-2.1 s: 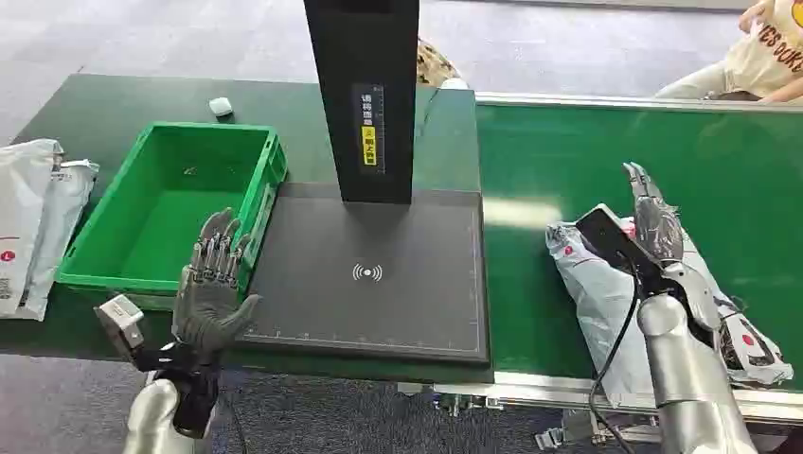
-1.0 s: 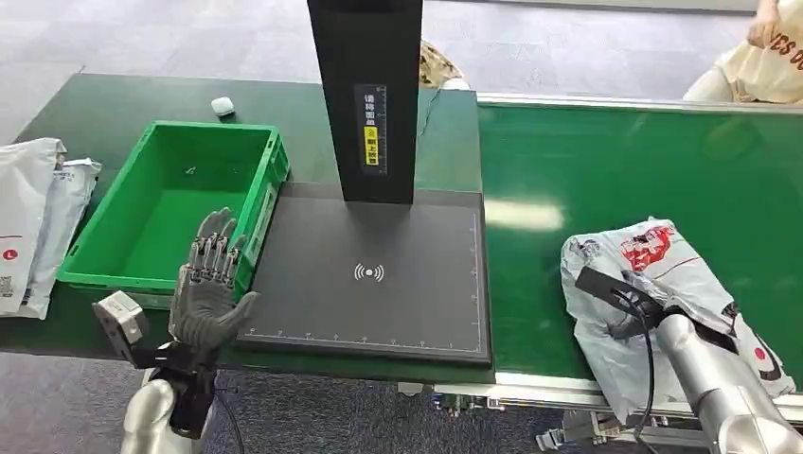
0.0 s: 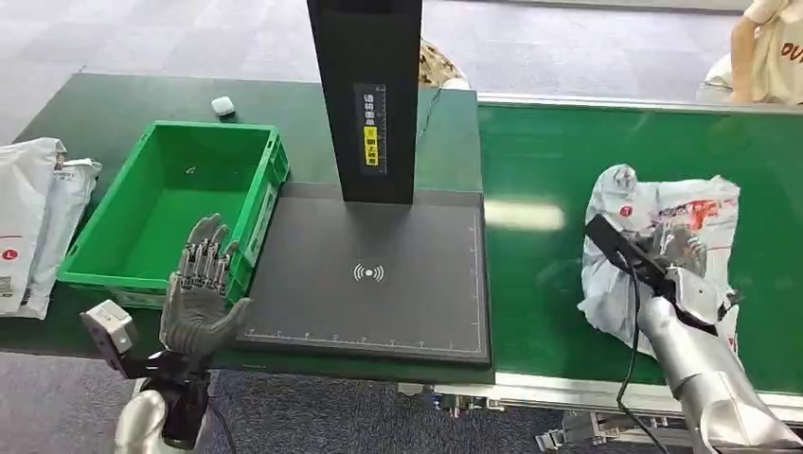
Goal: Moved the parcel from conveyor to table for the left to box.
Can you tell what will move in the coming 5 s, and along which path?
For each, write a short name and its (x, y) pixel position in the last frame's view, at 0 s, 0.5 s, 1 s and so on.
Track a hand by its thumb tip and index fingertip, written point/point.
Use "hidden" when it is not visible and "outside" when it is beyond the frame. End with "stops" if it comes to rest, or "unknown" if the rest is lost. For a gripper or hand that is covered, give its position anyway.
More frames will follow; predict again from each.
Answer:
white parcel bag with red print: (662, 258) (696, 205) (684, 159) (647, 106) (455, 162) (385, 256) (403, 288) (391, 268) (391, 277) (396, 282) (397, 282)
left robot hand: (248, 301)/(226, 226) (246, 300)/(223, 224) (251, 291)/(230, 216) (260, 280)/(240, 203) (261, 278)/(241, 202) (255, 288)/(235, 213) (252, 295)/(231, 220) (252, 291)/(231, 215) (260, 289)/(239, 213) (328, 291)/(298, 200) (398, 299)/(404, 229)
right robot hand: (634, 252)/(660, 227) (679, 219)/(711, 188) (677, 199)/(725, 157) (644, 174)/(717, 115) (484, 196)/(490, 144) (403, 254)/(390, 219) (392, 286)/(374, 257) (391, 262)/(362, 186) (394, 253)/(386, 152) (478, 179)/(540, 64) (518, 156)/(606, 44)

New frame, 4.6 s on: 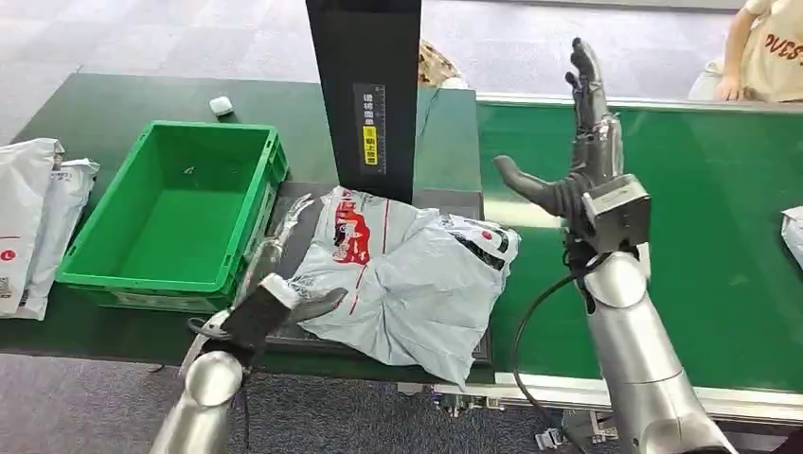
white parcel bag with red print: (397, 282) (397, 282) (397, 282) (397, 282) (390, 275) (384, 235) (313, 164) (225, 155) (203, 173) (197, 196) (196, 189)
white parcel bag with black print: (799, 241) (798, 246) (797, 252) (795, 257) (793, 261) (792, 263) (790, 265) (786, 268) (783, 270) (779, 272) (774, 273)
left robot hand: (345, 292)/(312, 197) (411, 301)/(427, 238) (422, 308)/(447, 254) (420, 315)/(443, 265) (403, 301)/(420, 265) (388, 245)/(388, 203) (293, 168)/(283, 123) (222, 152)/(199, 112) (208, 158)/(180, 117) (207, 168)/(176, 124) (183, 140)/(95, 74)
right robot hand: (498, 161)/(577, 43) (523, 155)/(613, 45) (529, 148)/(623, 45) (531, 140)/(626, 44) (538, 142)/(634, 45) (552, 167)/(641, 75) (518, 253)/(567, 195) (499, 278)/(539, 225) (493, 275)/(532, 221) (488, 268)/(527, 214) (493, 275)/(536, 216)

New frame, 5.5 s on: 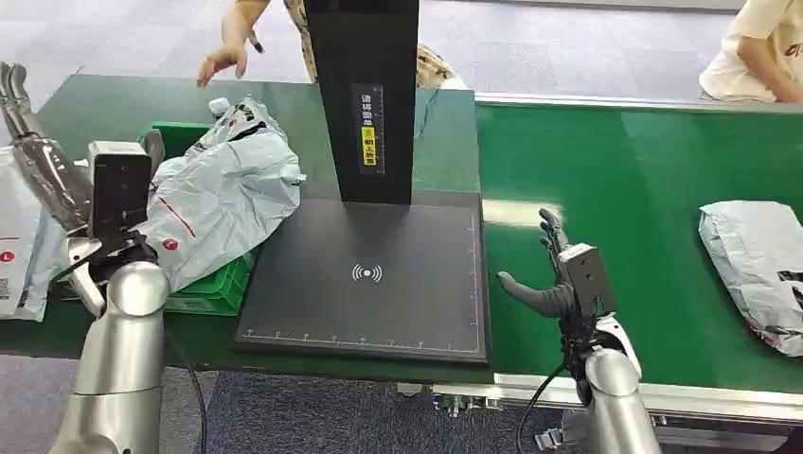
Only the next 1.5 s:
white parcel bag with black print: (769, 275) (763, 276) (757, 276) (752, 276)
left robot hand: (154, 132)/(19, 66) (159, 137)/(36, 80) (241, 218)/(182, 160) (306, 283)/(299, 225)
human hand on the left: (240, 75)/(201, 85) (210, 129)/(176, 144) outside outside

